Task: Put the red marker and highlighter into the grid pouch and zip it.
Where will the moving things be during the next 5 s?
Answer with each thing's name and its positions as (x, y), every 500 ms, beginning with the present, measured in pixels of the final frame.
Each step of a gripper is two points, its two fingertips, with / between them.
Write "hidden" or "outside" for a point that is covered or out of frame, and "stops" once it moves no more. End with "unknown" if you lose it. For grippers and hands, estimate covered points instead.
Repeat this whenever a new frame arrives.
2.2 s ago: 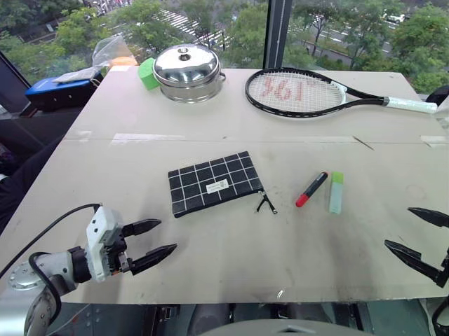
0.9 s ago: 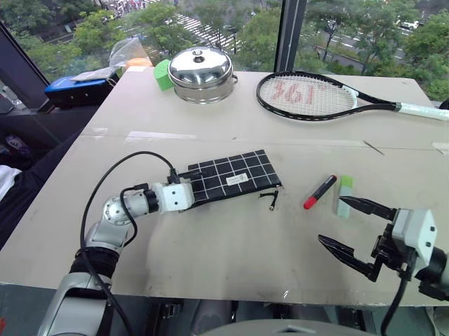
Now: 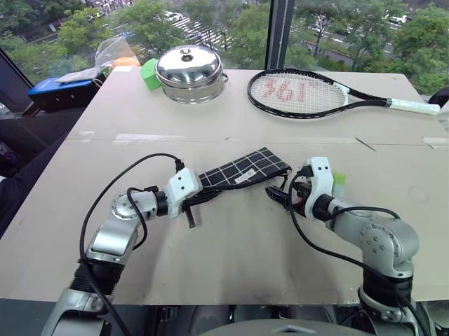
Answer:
black grid pouch: (241, 172) (243, 173) (246, 173) (249, 172) (252, 170) (253, 168) (251, 167) (253, 165) (254, 162) (253, 161) (253, 159)
left gripper: (220, 186)/(222, 190) (223, 186)/(225, 190) (224, 184)/(226, 188) (226, 181)/(228, 185) (228, 178)/(231, 182) (229, 176)/(232, 180) (229, 173)/(232, 177) (231, 170)/(234, 174) (233, 168)/(235, 172) (232, 166)/(235, 170) (232, 165)/(234, 169)
right gripper: (291, 183)/(266, 189) (284, 170)/(275, 174) (283, 175)/(280, 178) (281, 178)/(277, 182) (278, 180)/(274, 184) (274, 182)/(271, 185) (271, 181)/(267, 185) (272, 178)/(269, 182) (277, 175)/(273, 178) (275, 175)/(271, 178) (273, 175)/(269, 178)

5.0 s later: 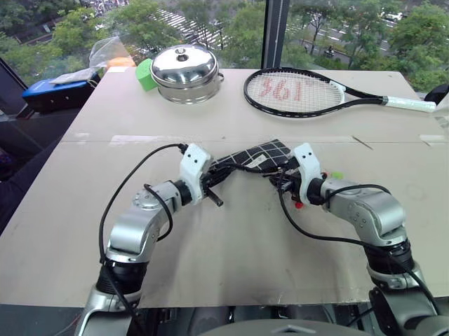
black grid pouch: (253, 159) (255, 155) (255, 151) (259, 160) (263, 164) (265, 165) (264, 167) (262, 168) (262, 165) (274, 165) (273, 168)
left gripper: (232, 165)/(234, 169) (233, 162)/(236, 166) (235, 162)/(238, 166) (236, 169)/(239, 173) (237, 174)/(239, 178) (238, 176)/(240, 180) (239, 178)/(241, 183) (239, 179)/(241, 184) (240, 178)/(243, 182) (246, 177)/(248, 181) (247, 177)/(249, 182)
right gripper: (273, 175)/(269, 178) (271, 171)/(267, 175) (271, 166)/(267, 169) (287, 168)/(283, 172) (294, 165)/(290, 168) (297, 160)/(293, 164) (295, 161)/(291, 165) (288, 163)/(284, 170) (281, 161)/(275, 176) (296, 162)/(275, 190) (291, 166)/(273, 188)

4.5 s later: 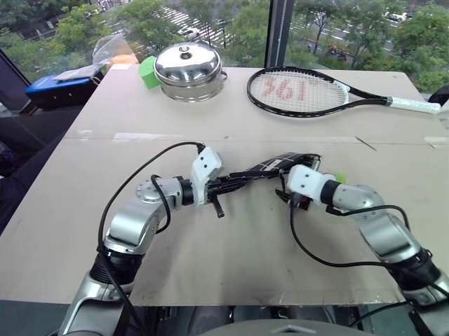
black grid pouch: (274, 165) (273, 168) (272, 172) (269, 171) (264, 169) (258, 168) (255, 163) (259, 160) (257, 157) (256, 158) (261, 163)
red and black marker: hidden hidden hidden (312, 190) (314, 190) (313, 190) (304, 188) (289, 185) (291, 186) stops
green highlighter: (337, 192) (337, 192) (337, 192) (338, 193) (339, 193) (339, 193) (346, 192) (322, 175) (294, 162) (297, 158) (299, 157)
left gripper: (246, 177)/(248, 181) (247, 177)/(249, 182) (247, 178)/(249, 182) (247, 179)/(249, 183) (242, 179)/(245, 184) (233, 176)/(235, 180) (229, 172)/(232, 176) (238, 174)/(240, 178) (242, 177)/(244, 181) stops
right gripper: (296, 162)/(275, 190) (291, 166)/(273, 188) (285, 169)/(272, 187) (282, 167)/(269, 185) (299, 159)/(279, 182) (330, 170)/(309, 187) (349, 192)/(336, 198) (326, 175)/(322, 181) (300, 160)/(298, 167) (305, 156)/(304, 164) (308, 155)/(307, 164)

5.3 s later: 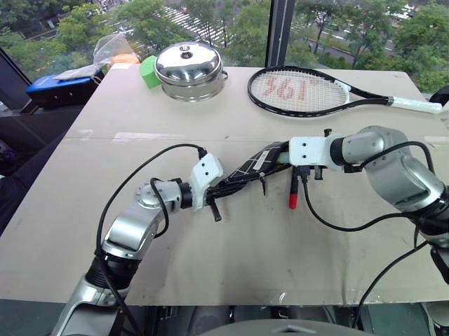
black grid pouch: (261, 163) (252, 157) (244, 150) (248, 151) (262, 158) (266, 163) (269, 164) (273, 165) (276, 167) (276, 173) (271, 180)
red and black marker: (294, 186) (294, 186) (293, 186) (308, 185) (299, 167) (285, 162) hidden hidden hidden hidden hidden
left gripper: (244, 179)/(246, 183) (235, 171)/(237, 175) (226, 163)/(228, 168) (229, 164)/(231, 168) (237, 173)/(239, 177) (245, 178)/(247, 183) (249, 177)/(251, 182) (250, 177)/(252, 181) (251, 176)/(253, 180) (238, 178)/(245, 191) (220, 181)/(232, 204)
right gripper: (287, 155)/(286, 163) (292, 171)/(281, 178) (297, 187)/(276, 192) (313, 186)/(304, 191) (306, 165)/(304, 171) (291, 151)/(284, 174) (302, 147)/(295, 170) (301, 157)/(296, 170) (300, 167)/(297, 170) (350, 181)/(335, 192) (391, 200)/(360, 222)

